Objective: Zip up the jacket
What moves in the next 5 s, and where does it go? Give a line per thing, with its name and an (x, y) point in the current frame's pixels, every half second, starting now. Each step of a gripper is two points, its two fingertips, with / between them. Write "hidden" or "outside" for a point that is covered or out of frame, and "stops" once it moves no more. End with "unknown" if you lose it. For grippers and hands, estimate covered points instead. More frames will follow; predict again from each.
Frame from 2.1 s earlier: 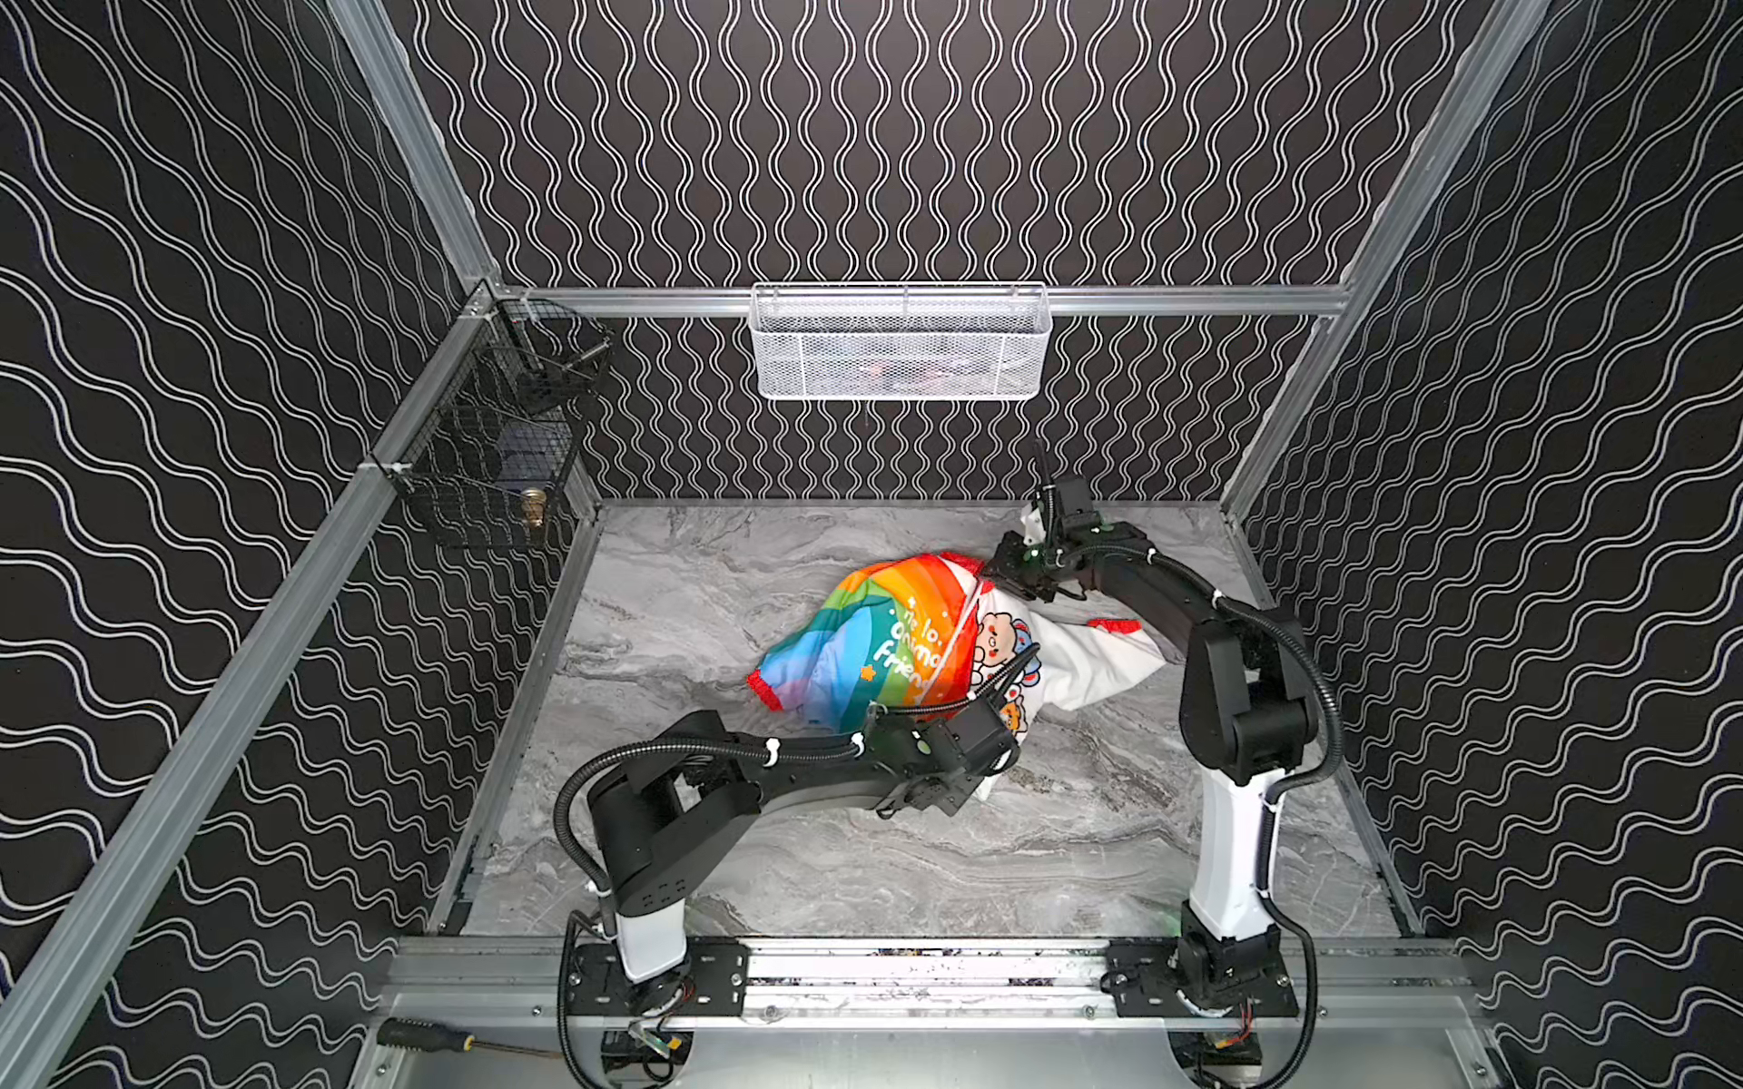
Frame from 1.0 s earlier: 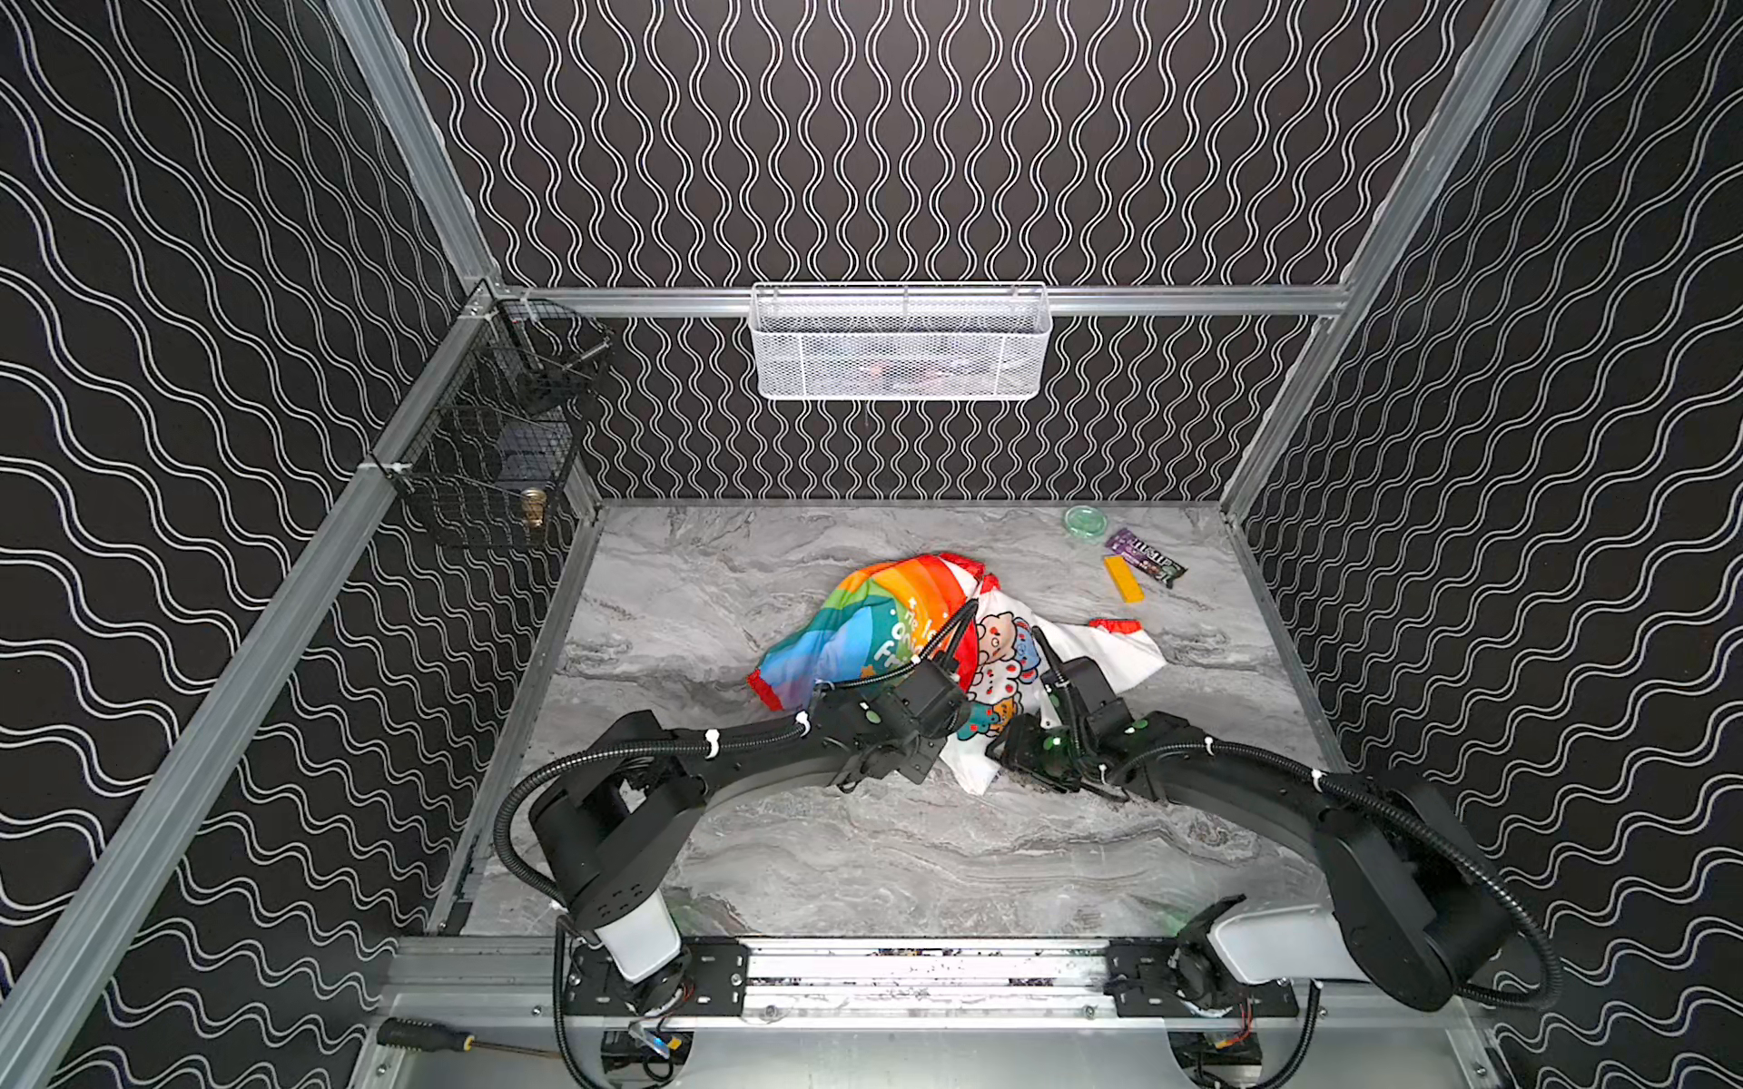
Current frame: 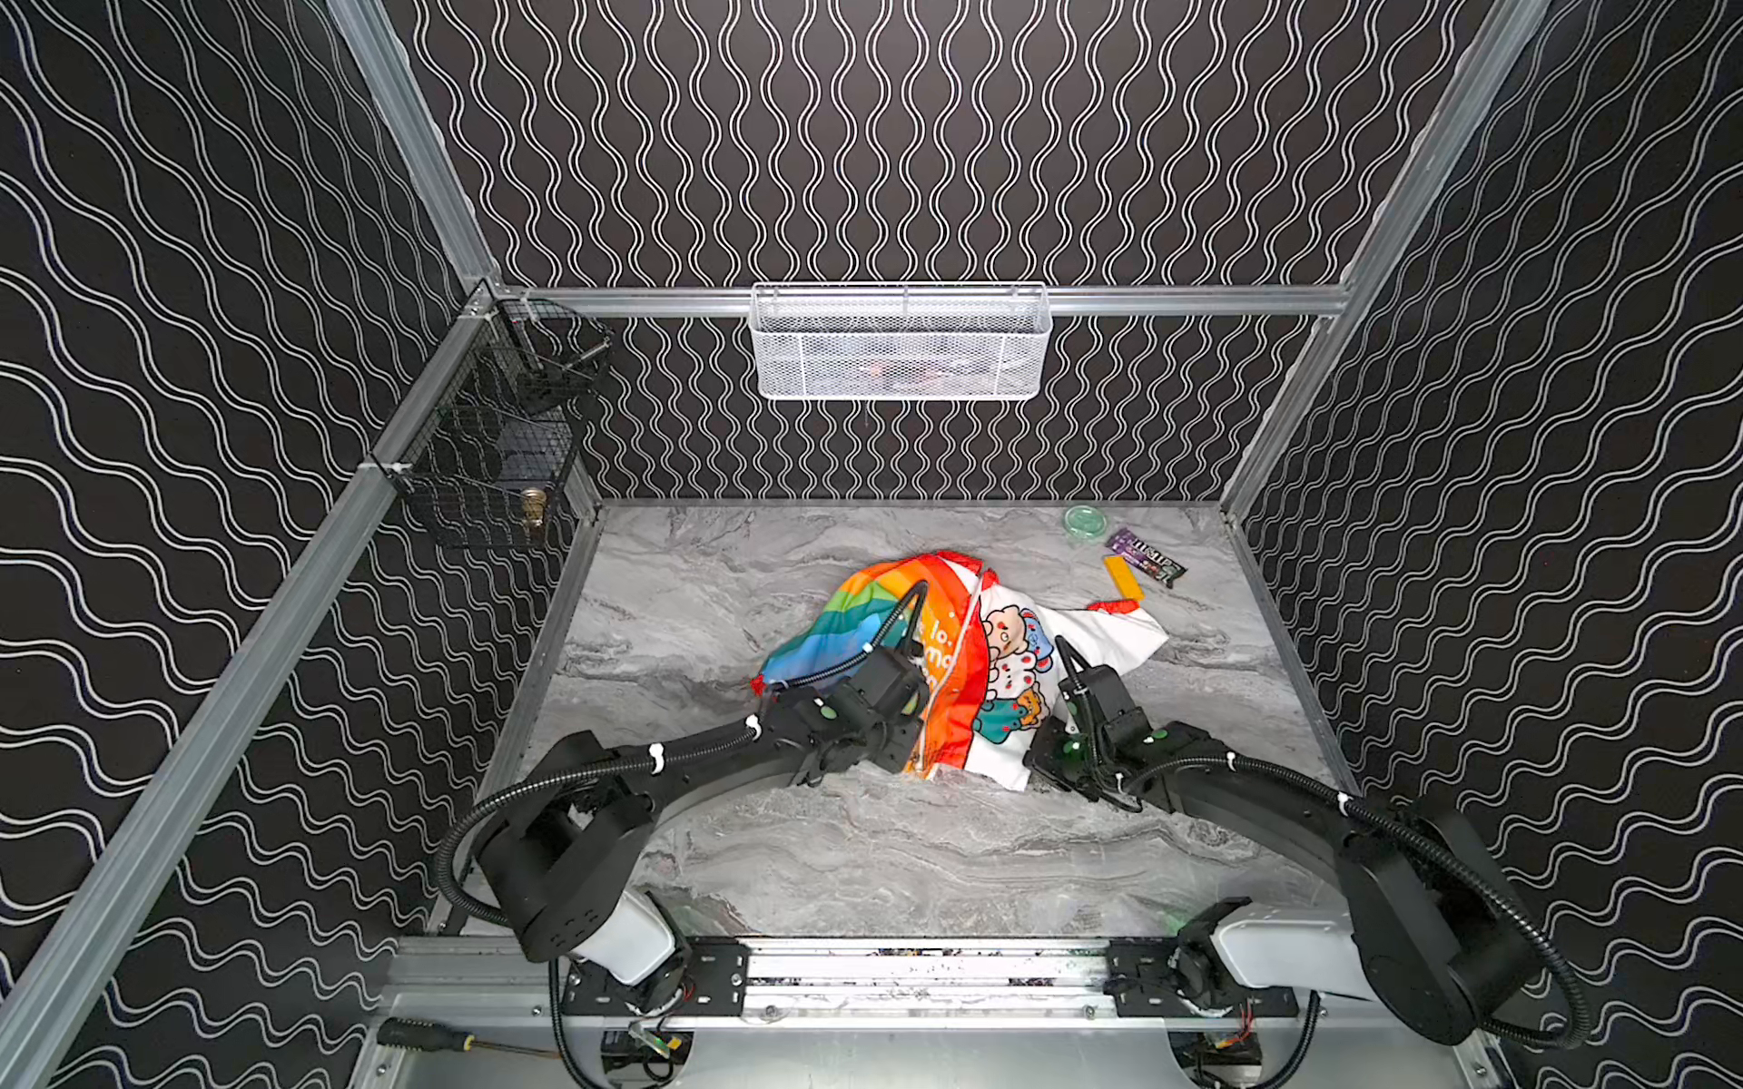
robot's left gripper: (875, 716)/(910, 734) (855, 716)/(890, 722) (872, 712)/(873, 712) (844, 718)/(845, 718) (819, 703)/(845, 704) (842, 727)/(864, 725) (895, 757)/(910, 754) (899, 782)/(912, 779) (897, 734)/(913, 733) (821, 652)/(879, 666) (813, 685)/(867, 688)
robot's right gripper: (1027, 759)/(1027, 759) (1049, 766)/(1049, 766) (1051, 769)/(1051, 769) (1052, 767)/(1052, 767) (1048, 726)/(1074, 743) (969, 724)/(984, 729) (957, 777)/(968, 781) (965, 763)/(978, 768) (984, 670)/(1029, 683) (1040, 595)/(1110, 608) (953, 652)/(991, 657)

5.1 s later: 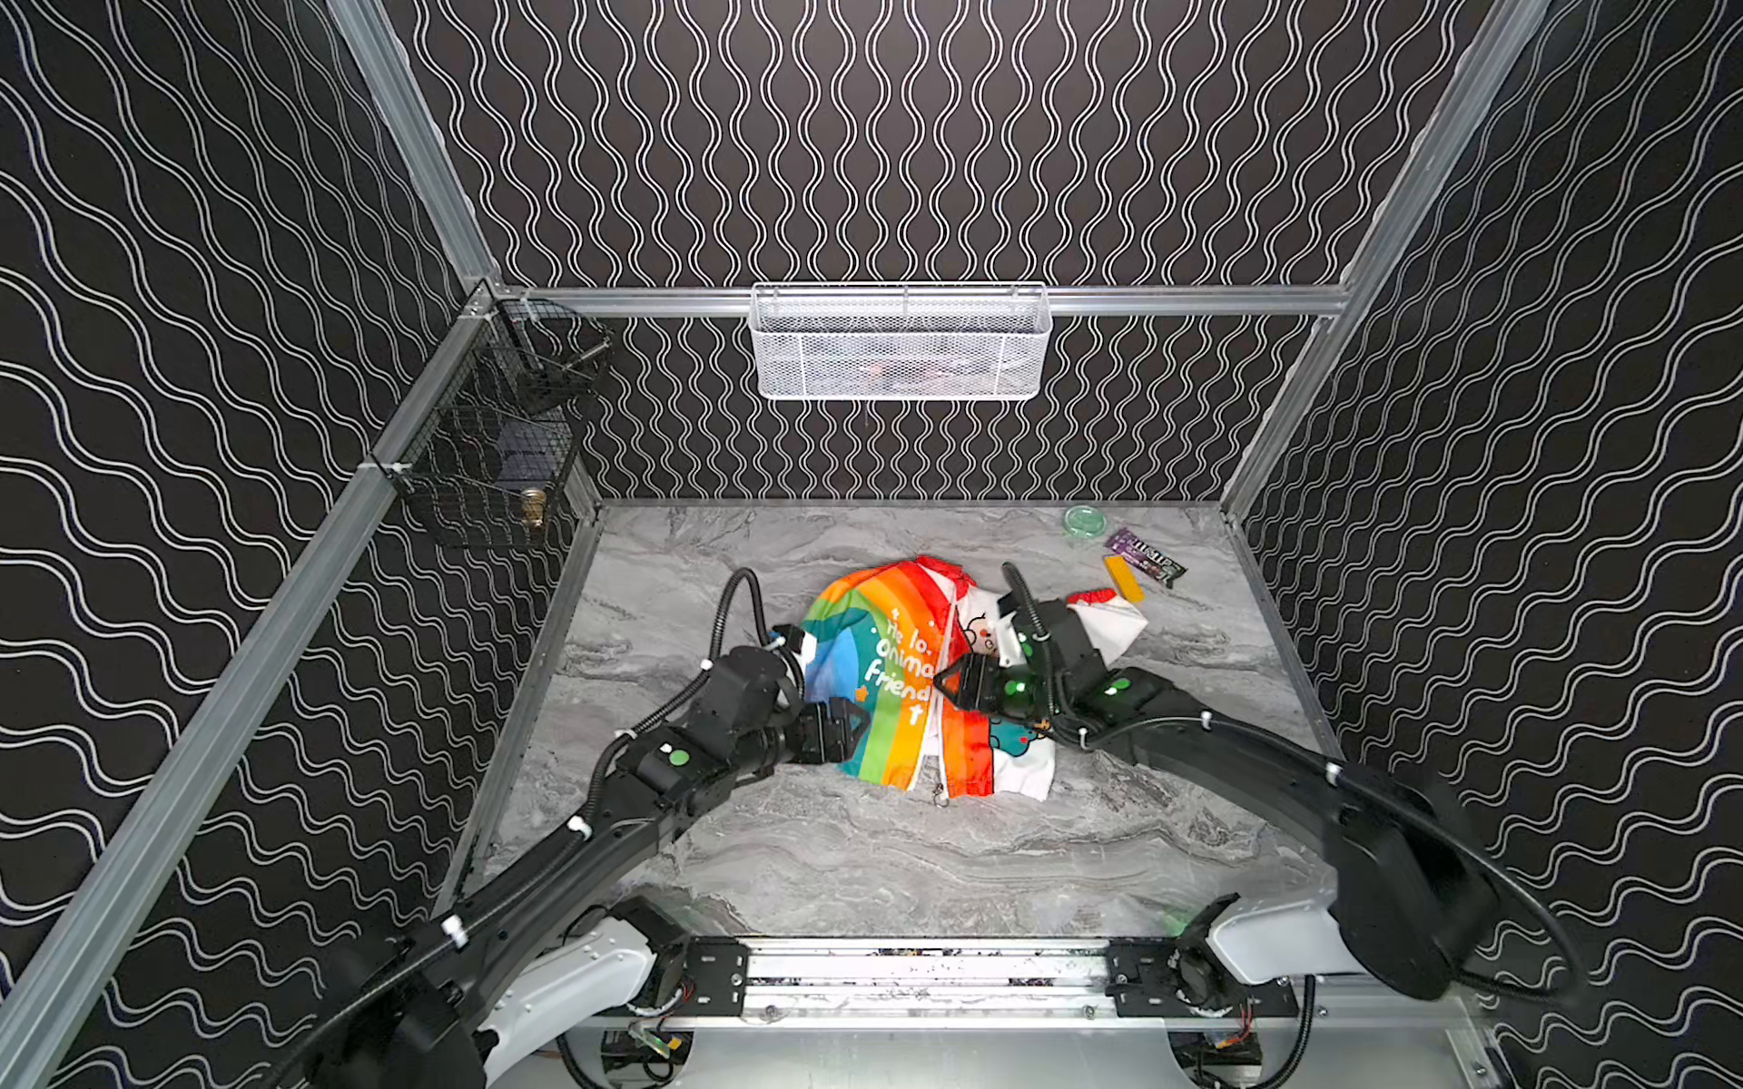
robot's left gripper: (818, 715)/(867, 715) (851, 752)/(876, 745) (859, 747)/(868, 743) (859, 756)/(866, 754) (857, 757)/(865, 754) (849, 754)/(863, 748) (834, 775)/(866, 750) (868, 793)/(887, 755) (884, 760)/(896, 731) (881, 761)/(891, 743) (883, 746)/(896, 727)
robot's right gripper: (936, 679)/(967, 686) (916, 744)/(934, 751) (913, 758)/(928, 766) (907, 761)/(920, 768) (909, 758)/(912, 760) (912, 757)/(912, 757) (906, 754)/(907, 754) (898, 745)/(899, 745) (898, 747)/(899, 747) (908, 747)/(908, 747) (913, 747)/(913, 747)

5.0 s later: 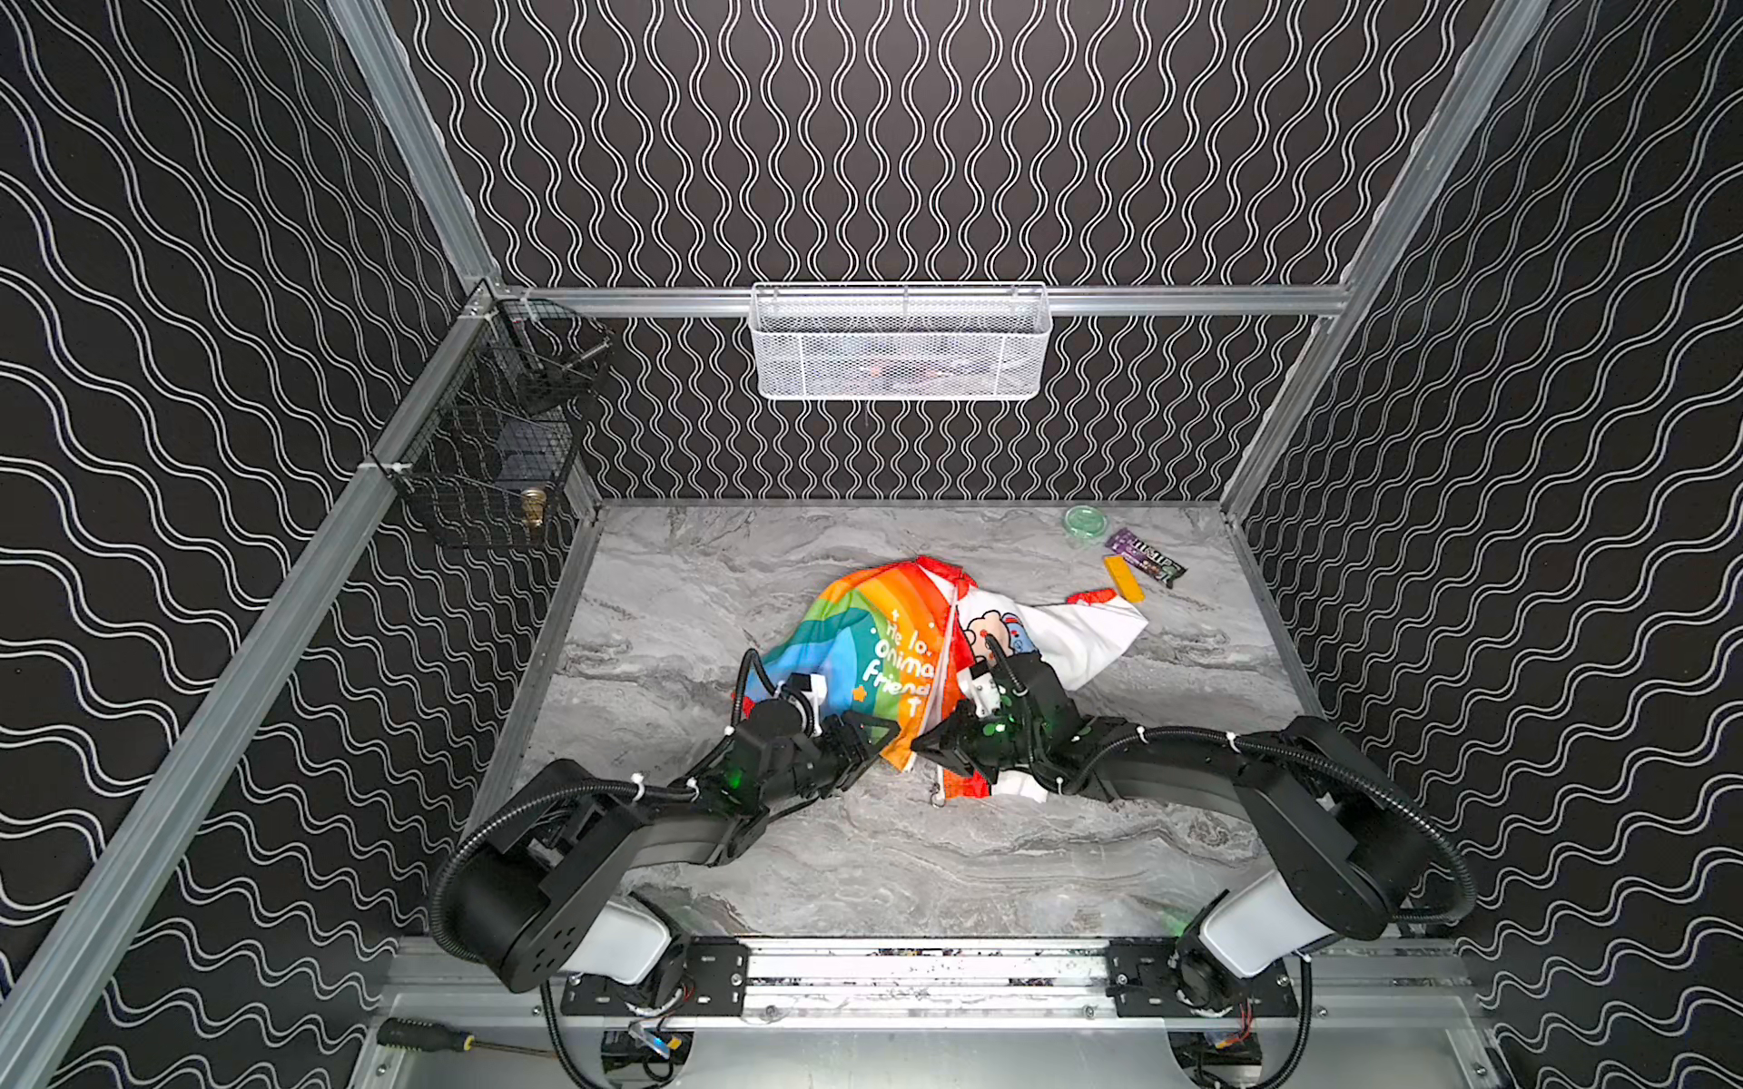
robot's right gripper: (913, 746)/(913, 747) (913, 745)/(913, 745) (912, 742)/(913, 742) (912, 743)/(912, 743) (913, 743)/(913, 744) (928, 740)/(945, 757) (973, 781)/(997, 806) (960, 771)/(981, 794) (939, 772)/(954, 786) (935, 778)/(944, 786) (930, 776)/(939, 786)

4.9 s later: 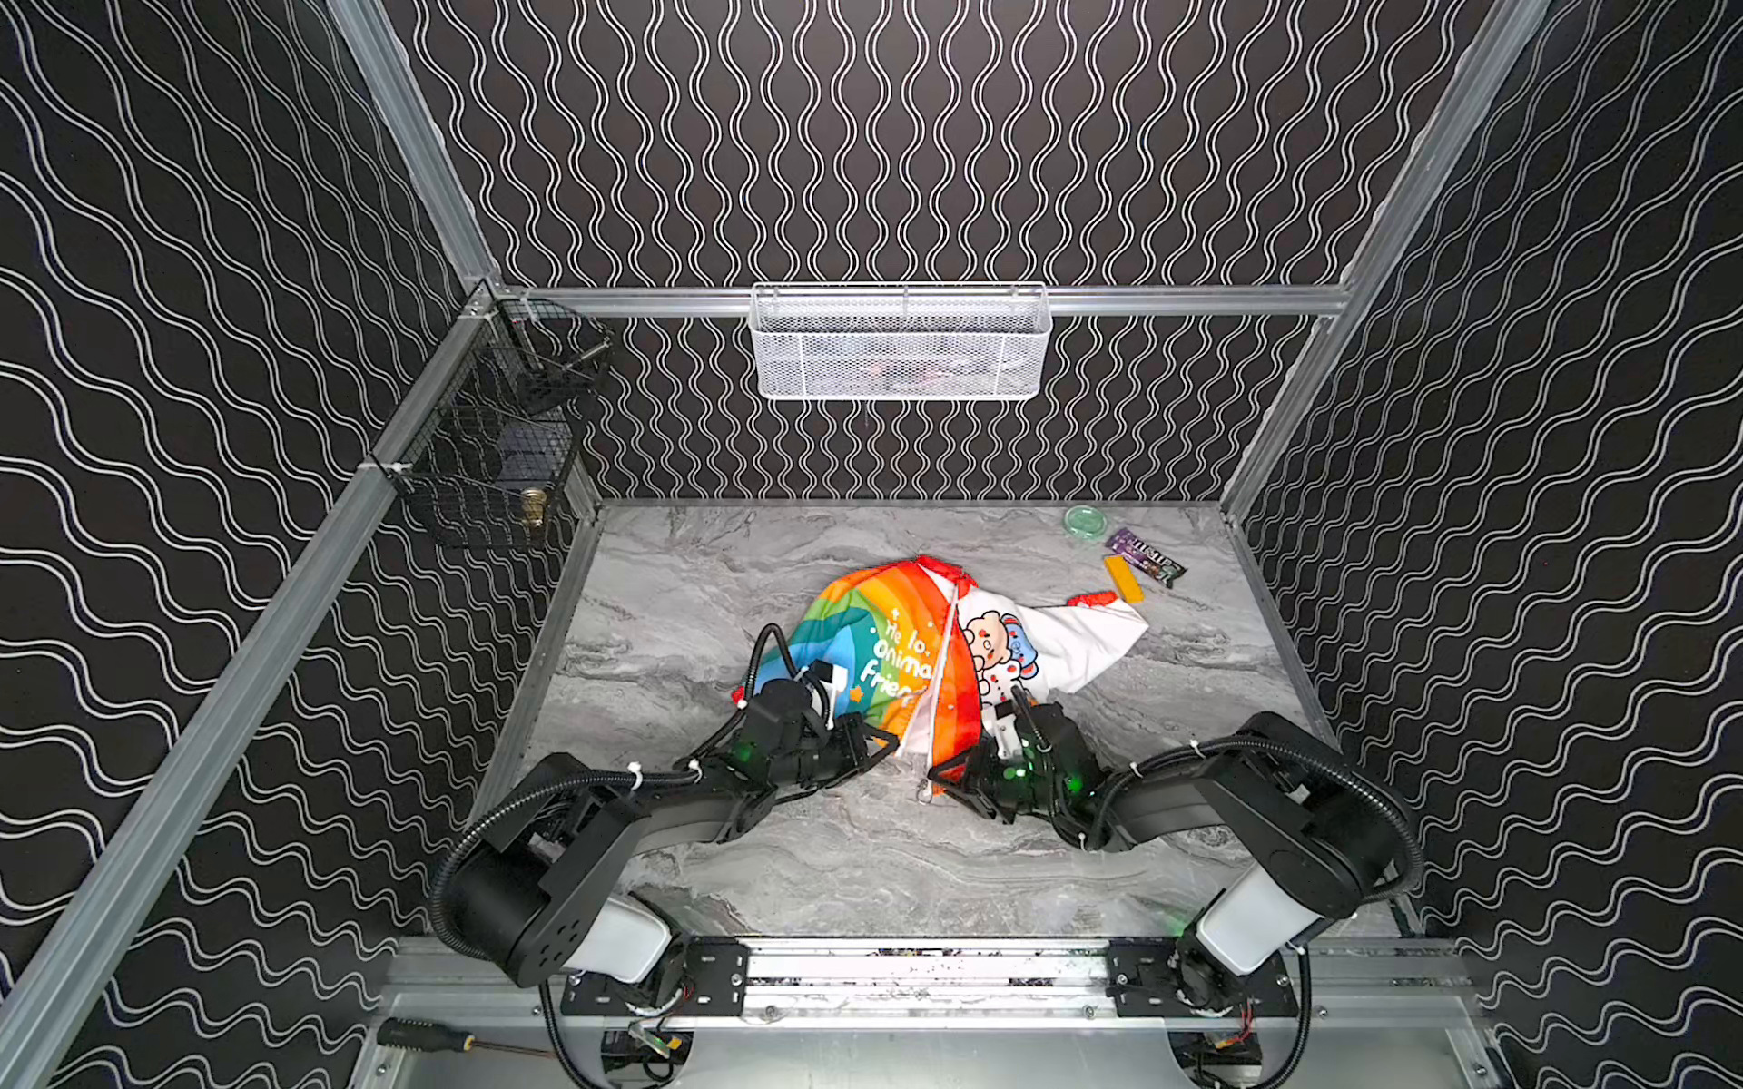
robot's left gripper: (896, 742)/(896, 741) (895, 744)/(895, 743) (893, 744)/(894, 744) (898, 776)/(899, 776) (915, 788)/(915, 787) (919, 786)/(919, 786) (916, 787)/(916, 787) (915, 784)/(916, 784) (901, 749)/(901, 749) (883, 646)/(883, 646) (882, 592)/(883, 592)
robot's right gripper: (931, 776)/(941, 785) (929, 781)/(935, 787) (945, 788)/(945, 788) (943, 784)/(948, 787) (938, 780)/(946, 786) (938, 782)/(944, 787) (943, 788)/(946, 790) (943, 788)/(946, 790) (947, 766)/(947, 766) (973, 650)/(973, 650) (997, 616)/(998, 616)

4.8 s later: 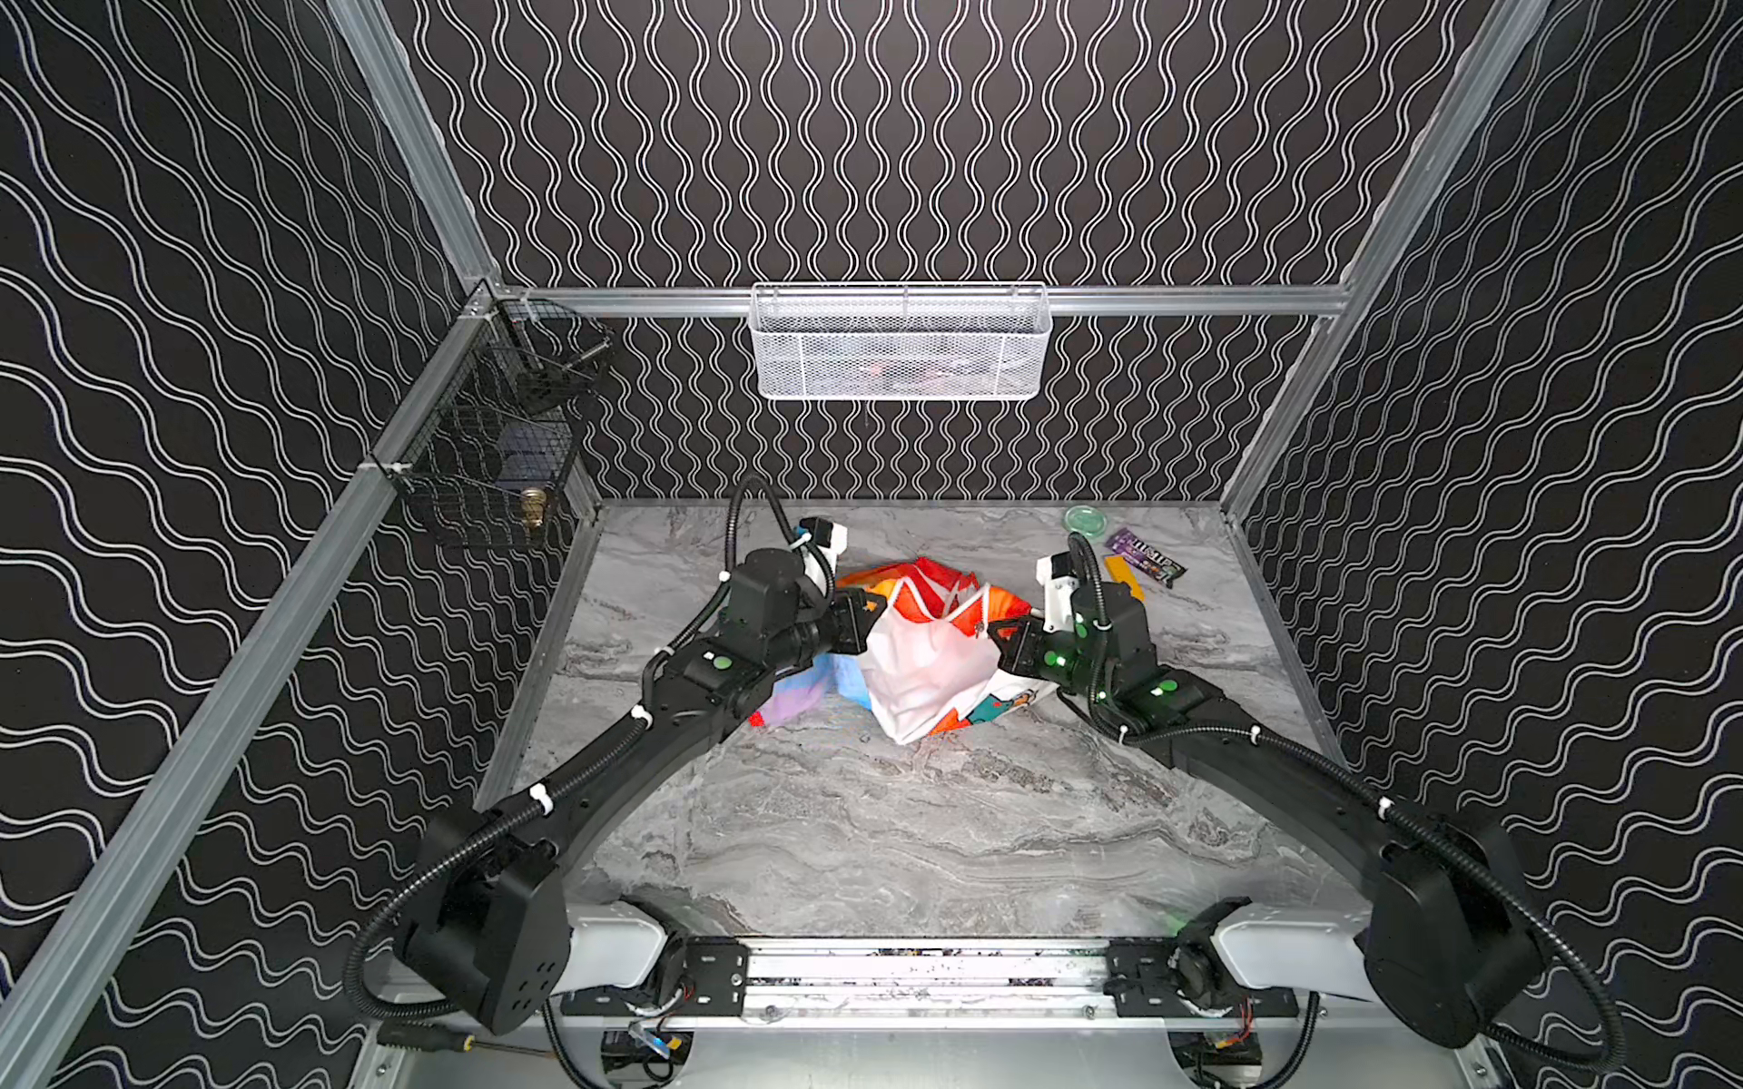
rainbow and white jacket: (926, 648) (926, 643) (926, 643) (935, 643) (944, 643) (951, 643) stops
robot's left gripper: (882, 601)/(883, 601) (877, 585)/(877, 586) (881, 577)/(881, 577) (888, 569)/(888, 569) (907, 543)/(907, 543) (935, 547)/(935, 547) (940, 545)/(940, 545) stops
robot's right gripper: (991, 627)/(991, 627) (1002, 606)/(1003, 606) (986, 597)/(986, 596) (983, 595)/(984, 595) (976, 585)/(977, 585) (976, 575)/(976, 575) (975, 572)/(975, 572) (974, 571)/(974, 571) (975, 568)/(975, 568) stops

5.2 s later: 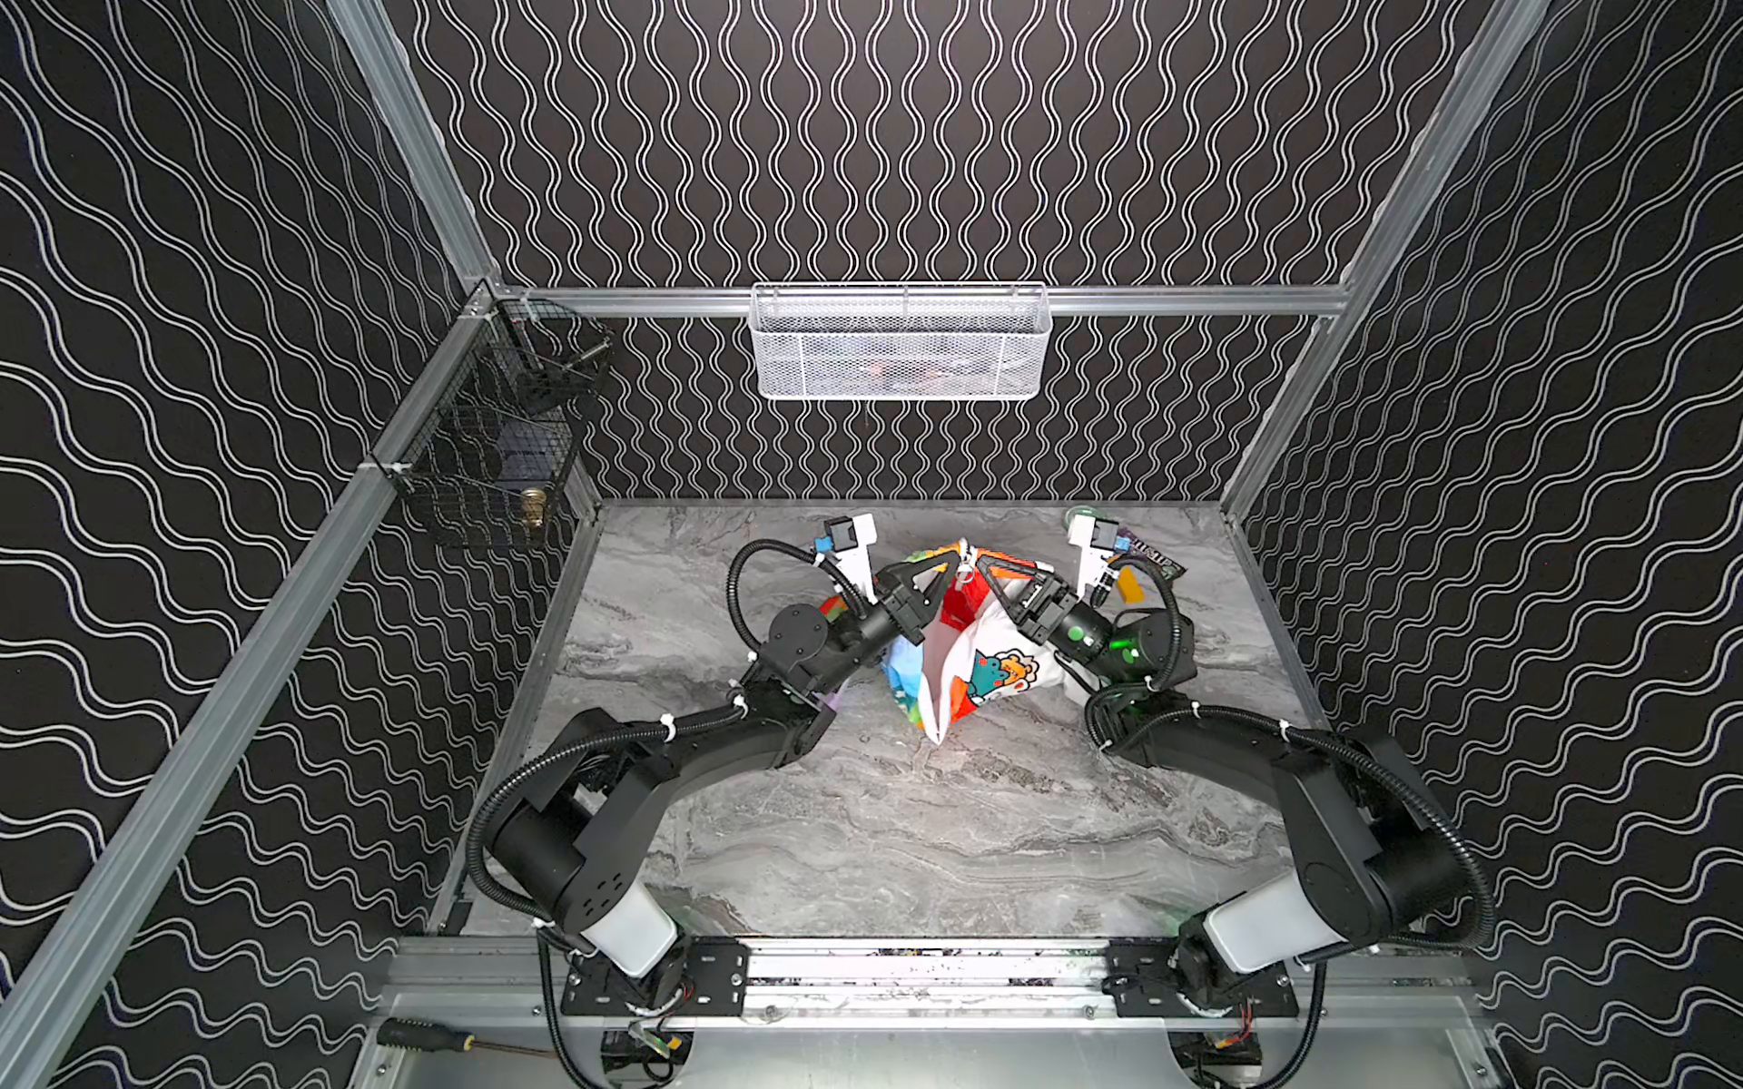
rainbow and white jacket: (964, 643) (964, 643) (964, 644) (964, 649) (964, 656) (961, 670) (953, 679) (940, 681) stops
robot's left gripper: (954, 555)/(954, 555) (953, 561)/(953, 561) (949, 560)/(949, 560) (947, 561)/(947, 561) (940, 572)/(941, 572) (938, 594)/(938, 594) (926, 646)/(926, 646) (912, 704)/(913, 704) stops
robot's right gripper: (983, 559)/(983, 559) (981, 562)/(981, 562) (977, 565)/(977, 565) (987, 569)/(980, 568) (976, 586)/(991, 590) (1006, 625)/(1041, 635) (1018, 679)/(1061, 699) (1008, 709)/(1043, 729) (996, 663)/(1031, 672) (940, 702)/(971, 687) (905, 737)/(941, 710)

